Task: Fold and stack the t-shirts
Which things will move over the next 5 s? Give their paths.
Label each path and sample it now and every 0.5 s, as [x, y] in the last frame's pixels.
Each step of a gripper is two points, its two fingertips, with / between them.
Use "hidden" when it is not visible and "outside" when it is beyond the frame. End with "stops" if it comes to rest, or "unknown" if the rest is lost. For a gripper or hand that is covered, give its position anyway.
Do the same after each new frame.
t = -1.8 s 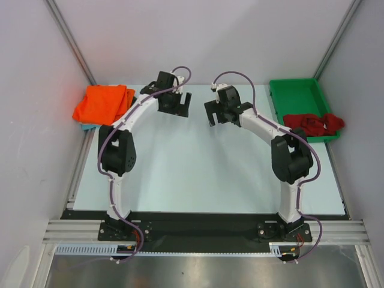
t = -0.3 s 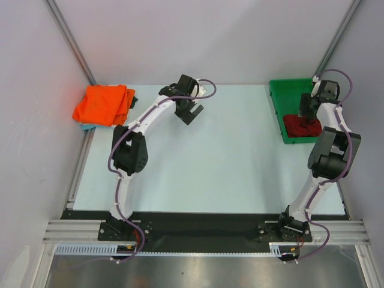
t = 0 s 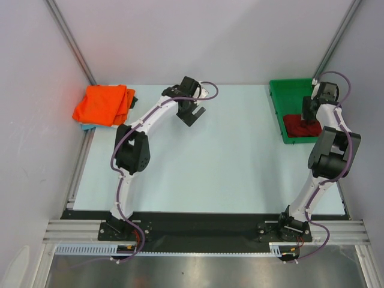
dark red t-shirt: [313, 125] [313, 125] [313, 124] [304, 112] [272, 90] [233, 78] [217, 86] [230, 122] stops
green plastic bin: [303, 111] [303, 111] [303, 111] [303, 111] [299, 110] [295, 110] stops
robot's left gripper: [175, 111]/[188, 123] [176, 110]/[189, 122] [177, 114]/[191, 125] [171, 112]/[186, 122] [171, 107]/[186, 116] [159, 104]/[175, 113] [159, 100]/[175, 109] [159, 100]/[175, 109] [157, 100]/[173, 108] [147, 107]/[163, 114] [141, 114]/[158, 122]
robot's right gripper: [306, 119]/[319, 119] [317, 126]/[317, 126] [318, 117]/[318, 117] [309, 72]/[309, 72] [263, 29]/[263, 29] outside outside [254, 49]/[274, 37] [233, 123]/[243, 110] [210, 157]/[214, 146] [211, 151]/[211, 151]

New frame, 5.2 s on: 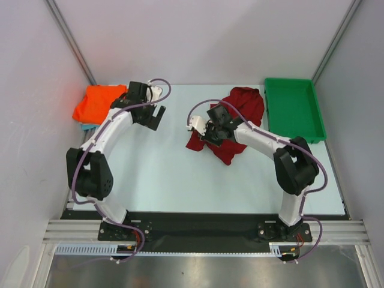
dark red t-shirt: [231, 125] [231, 125] [231, 125] [229, 124] [226, 123] [214, 121] [183, 118] [190, 118] [199, 132] [202, 134] [202, 134]
robot's left gripper: [138, 118]/[155, 126] [136, 125]/[154, 133] [137, 125]/[155, 133] [139, 127]/[156, 135] [137, 112]/[155, 120] [134, 117]/[152, 124] [116, 128]/[136, 134] [119, 128]/[138, 133] [140, 131]/[156, 134] [147, 125]/[159, 127] [160, 131]/[160, 131]
robot's right gripper: [210, 142]/[210, 142] [200, 138]/[203, 124] [217, 152]/[221, 142] [209, 154]/[209, 154] [210, 126]/[210, 126] [194, 108]/[194, 108] [157, 79]/[157, 79] [234, 61]/[234, 61] [248, 127]/[248, 127] [246, 128]/[246, 128] [244, 126]/[244, 126]

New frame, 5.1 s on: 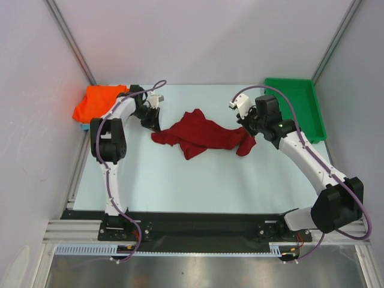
dark red t-shirt: [202, 134] [197, 123] [196, 108] [210, 101] [217, 111] [218, 112] [218, 111] [218, 102] [203, 131] [197, 152] [197, 152]
robot's left gripper: [161, 132]/[161, 132] [165, 112]/[165, 112] [201, 143]/[201, 144] [187, 130]/[193, 141] [178, 115]/[187, 121] [178, 115]/[187, 119] [185, 119]/[185, 119] [177, 82]/[177, 82] [159, 125]/[167, 134] [158, 139]/[168, 147] [172, 124]/[181, 131]
robot's right gripper: [244, 125]/[244, 125] [219, 59]/[219, 59] [193, 43]/[193, 43] [234, 21]/[234, 21] [229, 70]/[229, 70] [234, 74]/[234, 74] [236, 78]/[236, 78] [248, 56]/[248, 56] [251, 92]/[251, 92] [251, 112]/[251, 112] [251, 111]/[251, 111]

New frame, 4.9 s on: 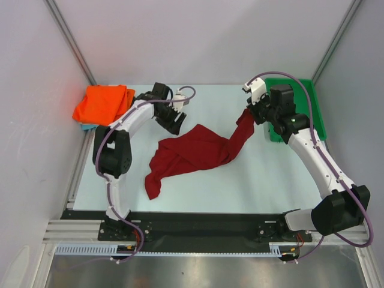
dark red t-shirt: [197, 152] [198, 151] [198, 151] [198, 151] [199, 151] [194, 146] [189, 141] [190, 144] [190, 150] [195, 153] [195, 153]
robot's left gripper: [169, 127]/[179, 134] [182, 127]/[188, 131] [183, 133]/[188, 136] [186, 133]/[189, 135] [187, 134]/[187, 134] [180, 113]/[180, 113] [156, 99]/[156, 99] [139, 104]/[139, 104] [153, 118]/[153, 118] [166, 142]/[166, 142] [169, 139]/[169, 139]
robot's right gripper: [251, 111]/[251, 111] [255, 112]/[255, 112] [257, 112]/[257, 112] [257, 114]/[257, 114] [257, 114]/[257, 114] [261, 108]/[261, 108] [259, 94]/[259, 94] [254, 119]/[254, 119] [249, 132]/[259, 127] [248, 138]/[256, 137] [252, 139]/[258, 139]

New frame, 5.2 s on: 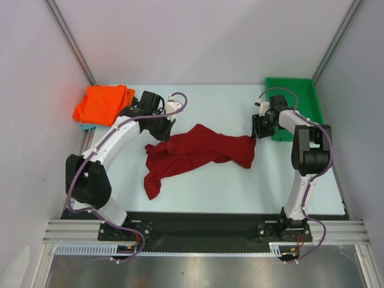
dark red t-shirt: [195, 153] [195, 153] [195, 153] [197, 149] [201, 137] [216, 129] [223, 141] [218, 150] [219, 150] stops
robot's left gripper: [170, 139]/[170, 139] [171, 137]/[171, 137] [172, 135]/[172, 135] [167, 130]/[167, 130] [162, 92]/[162, 92] [121, 58]/[121, 58] [157, 107]/[168, 116] [181, 112]/[188, 115] [194, 117]/[201, 120] [203, 119]/[210, 121] [205, 119]/[209, 120]
robot's right gripper: [253, 138]/[259, 137] [252, 138]/[257, 137] [249, 141]/[251, 140] [256, 134]/[256, 134] [266, 81]/[266, 81] [291, 51]/[291, 51] [286, 83]/[286, 83] [282, 100]/[282, 100] [286, 106]/[286, 106] [293, 109]/[293, 109] [298, 109]/[298, 109]

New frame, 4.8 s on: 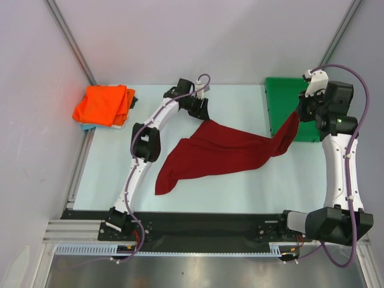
dark red t-shirt: [221, 151] [222, 151] [222, 150] [216, 125] [209, 98] [209, 100] [214, 140] [223, 170] [206, 194] [200, 164] [195, 151]
robot's left gripper: [205, 119]/[210, 120] [208, 120]/[211, 121] [208, 120]/[208, 120] [181, 70]/[181, 70] [139, 47]/[139, 47] [89, 60]/[89, 60] [38, 77]/[38, 77] [113, 97]/[113, 97] [145, 132]/[145, 132] [140, 111]/[140, 111] [136, 98]/[136, 98]
robot's right gripper: [297, 109]/[297, 109] [299, 109]/[299, 109] [299, 111]/[299, 111] [288, 75]/[288, 75] [297, 37]/[297, 37] [337, 40]/[337, 40] outside [315, 54]/[315, 54] [252, 108]/[252, 108] [249, 80]/[249, 80] [245, 77]/[245, 77]

